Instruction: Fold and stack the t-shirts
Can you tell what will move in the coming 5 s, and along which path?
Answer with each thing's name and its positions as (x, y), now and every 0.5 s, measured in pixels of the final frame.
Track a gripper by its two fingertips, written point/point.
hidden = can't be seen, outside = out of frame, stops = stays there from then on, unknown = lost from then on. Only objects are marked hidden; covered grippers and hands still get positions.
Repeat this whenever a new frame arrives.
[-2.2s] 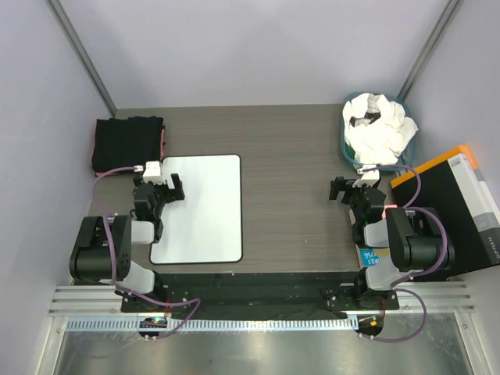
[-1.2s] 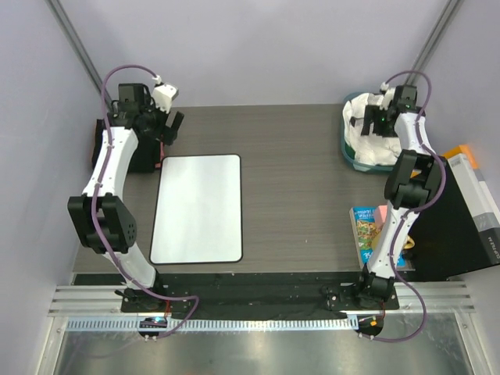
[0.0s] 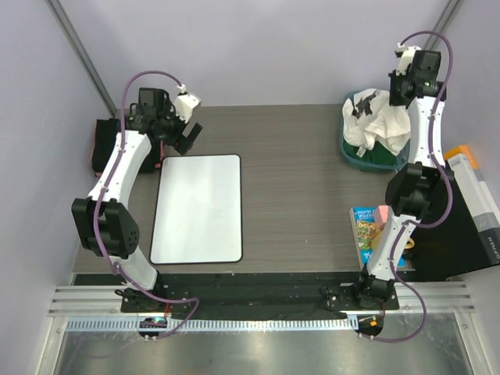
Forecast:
white printed t-shirt: (377, 123) (341, 153) (305, 184) (283, 203) (283, 203) (283, 204) (279, 193) (272, 175) (266, 166) (266, 166) (264, 155)
robot's left gripper: (172, 129)/(192, 146) (174, 133)/(194, 150) (178, 133)/(198, 149) (176, 136)/(196, 151) (164, 143)/(186, 156) (160, 142)/(183, 155) (163, 142)/(185, 155) (199, 140)/(215, 155) (233, 148)/(246, 162) (229, 147)/(238, 165) (239, 165)/(240, 167)
robot's right gripper: (390, 100)/(390, 100) (342, 39)/(342, 39) (346, 92)/(373, 69) (302, 138)/(317, 113) (246, 199)/(248, 175) (241, 200)/(242, 181) (249, 165)/(249, 165) (276, 59)/(276, 59) (288, 56)/(288, 56) (292, 59)/(292, 59) (295, 56)/(295, 56)

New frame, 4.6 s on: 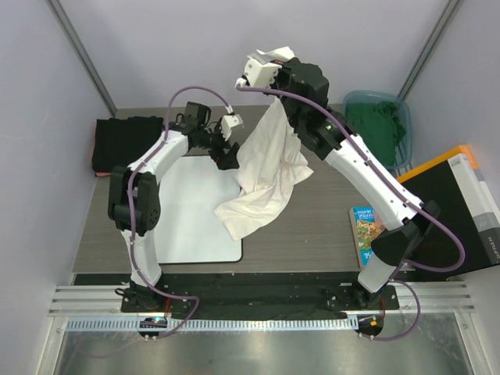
white printed t-shirt: (266, 166) (263, 150) (262, 140) (262, 158) (262, 177) (260, 197) (259, 209) stops
robot's left gripper: (232, 149)/(240, 167) (238, 164)/(238, 164) (191, 70)/(192, 70) (161, 44)/(162, 44) (173, 188)/(173, 188) (181, 215)/(181, 216) (186, 224)/(182, 237) (198, 206)/(195, 215) (198, 213)/(196, 219) (192, 230)/(189, 236) (196, 225)/(193, 231)
robot's right gripper: (293, 59)/(293, 59) (297, 54)/(297, 54) (337, 43)/(337, 43) (346, 27)/(346, 27) (336, 188)/(336, 188) (333, 220)/(333, 220) (331, 222)/(331, 222) (329, 218)/(329, 218) (329, 215)/(329, 215) (328, 211)/(328, 211) (327, 206)/(327, 206)

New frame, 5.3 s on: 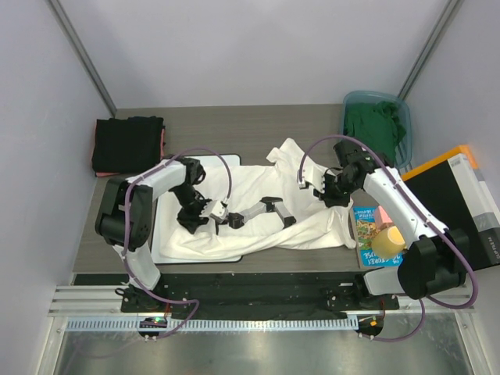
white printed t-shirt: (259, 207) (259, 206) (259, 197) (258, 169) (258, 136) (300, 165) (351, 199) (331, 167) (322, 172) (322, 176) (322, 179)
robot's left gripper: (197, 228)/(194, 234) (196, 235)/(196, 235) (182, 170)/(182, 170) (164, 117)/(164, 117) (152, 93)/(152, 93) (135, 101)/(135, 101) (221, 150)/(221, 151) (236, 152)/(237, 156) (273, 183)/(272, 206) (291, 184)/(287, 205) (287, 205)/(278, 223)
robot's right gripper: (327, 205)/(327, 205) (327, 200)/(327, 200) (328, 179)/(328, 179) (340, 107)/(340, 107) (351, 85)/(351, 85) (415, 71)/(415, 71) (355, 86)/(355, 86) (355, 28)/(355, 28) (361, 99)/(364, 96) (373, 102)/(375, 100) (375, 102)/(375, 102)

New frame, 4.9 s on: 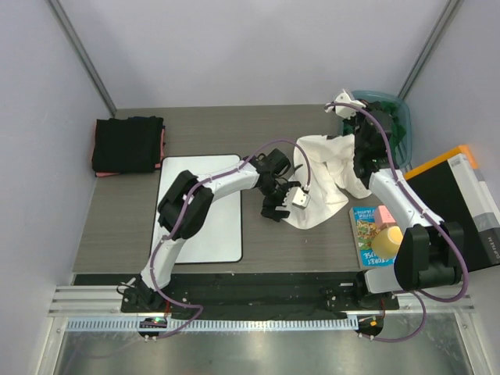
white printed t-shirt: (322, 179) (323, 178) (321, 176) (289, 146) (258, 156) (256, 156) (256, 156) (256, 156) (256, 155) (262, 148) (269, 145)
robot's left gripper: (288, 203)/(280, 222) (288, 213)/(284, 222) (283, 205)/(283, 205) (188, 133)/(188, 134) (156, 136)/(150, 154) (201, 127)/(198, 153) (210, 167)/(207, 188) (210, 167)/(208, 188) (208, 165)/(206, 186) (200, 173)/(200, 193) (208, 171)/(209, 190)
robot's right gripper: (376, 102)/(376, 102) (373, 101)/(373, 101) (373, 92)/(373, 92) (372, 93)/(372, 93) (362, 102)/(363, 101) (311, 156)/(315, 144) (288, 183)/(288, 172) (291, 185)/(290, 173) (289, 174)/(288, 171) (285, 130)/(285, 130) (293, 84)/(293, 84)

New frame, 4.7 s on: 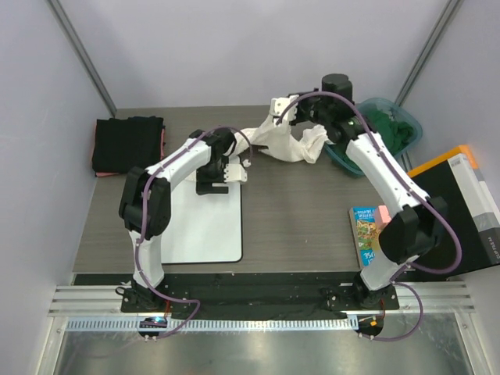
white printed t-shirt: (266, 144) (271, 146) (275, 147) (278, 147) (281, 146) (281, 146) (279, 141) (267, 131) (252, 126) (247, 127) (246, 137)
robot's left gripper: (202, 175)/(201, 194) (216, 168)/(218, 186) (249, 170)/(251, 188) (251, 160)/(255, 176) (253, 157)/(258, 173) (260, 162)/(260, 162) (248, 134)/(249, 135) (205, 103)/(206, 104) (183, 107)/(183, 108) (177, 110)/(177, 111) (169, 104)/(170, 105)
robot's right gripper: (288, 97)/(288, 97) (294, 94)/(294, 94) (295, 93)/(295, 93) (297, 93)/(297, 93) (299, 92)/(299, 92) (298, 93)/(298, 93) (303, 90)/(303, 90) (314, 87)/(314, 87) (323, 61)/(323, 61) (331, 54)/(331, 54) (348, 67)/(348, 67)

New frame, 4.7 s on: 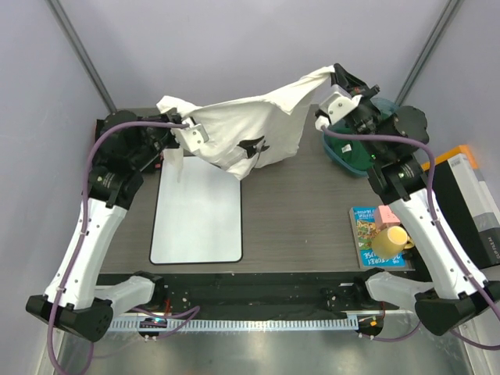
white printed t-shirt: (246, 129) (246, 142) (246, 156) (246, 169) stops
robot's left gripper: (176, 110)/(176, 111) (161, 99)/(162, 99) (179, 111)/(179, 112) (187, 104)/(191, 120) (175, 87)/(186, 105) (188, 98)/(196, 116) stops
robot's right gripper: (335, 64)/(335, 64) (354, 69)/(354, 69) (313, 80)/(313, 80) (298, 98)/(310, 85) (325, 103)/(325, 103) (306, 115)/(306, 115) (322, 116)/(322, 116) (342, 134)/(342, 134) (352, 135)/(352, 135) (325, 153)/(325, 153) (349, 168)/(349, 168)

